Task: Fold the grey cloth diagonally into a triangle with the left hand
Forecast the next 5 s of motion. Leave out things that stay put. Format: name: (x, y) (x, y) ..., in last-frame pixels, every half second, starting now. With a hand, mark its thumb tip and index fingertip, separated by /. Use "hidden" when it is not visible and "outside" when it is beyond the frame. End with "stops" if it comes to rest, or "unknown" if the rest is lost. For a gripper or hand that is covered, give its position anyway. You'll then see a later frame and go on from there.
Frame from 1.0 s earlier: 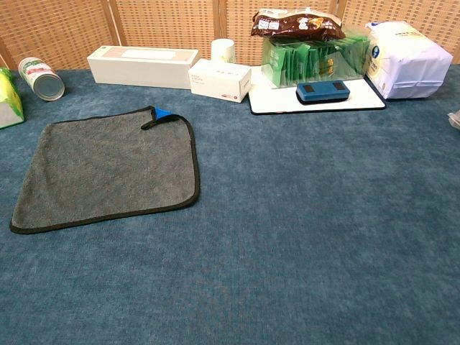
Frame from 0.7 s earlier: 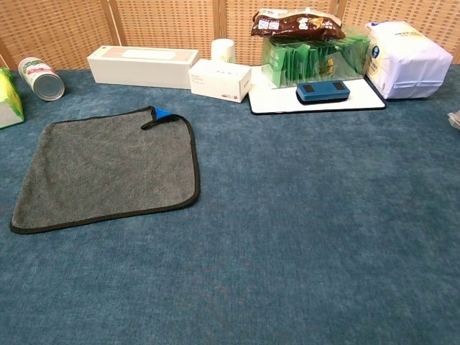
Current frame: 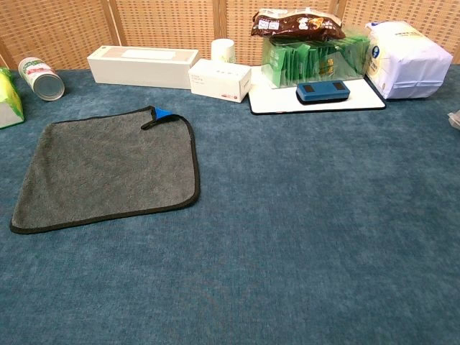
left robot hand: outside (53, 102)/(88, 32) (111, 109)/(144, 56) (136, 124)/(169, 82) (144, 129)/(174, 94) (146, 126)/(167, 102) (148, 120)/(158, 107) (149, 117)/(149, 109) (147, 113)/(144, 107) (146, 113)/(143, 107) (134, 111)/(132, 106)

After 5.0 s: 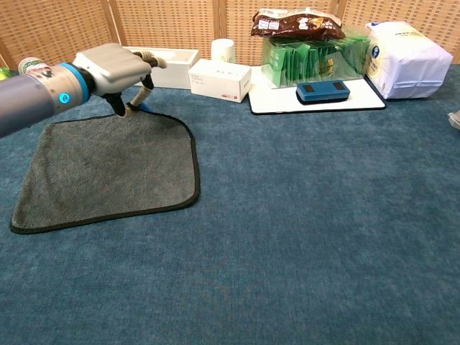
grey cloth with blue underside: (110, 169) (108, 170) (100, 177) (94, 180) (90, 184) (86, 182) (81, 182) (77, 182) (77, 183) (75, 185) (74, 186)
left robot hand: (134, 111)/(132, 106) (115, 114)/(114, 108) (80, 125)/(73, 118) (50, 165)/(41, 157) (30, 190)/(22, 181) (14, 197)/(6, 190) (3, 203)/(0, 195) (0, 206)/(0, 194) (0, 206)/(3, 187) (0, 202)/(15, 154) (0, 195)/(23, 126)

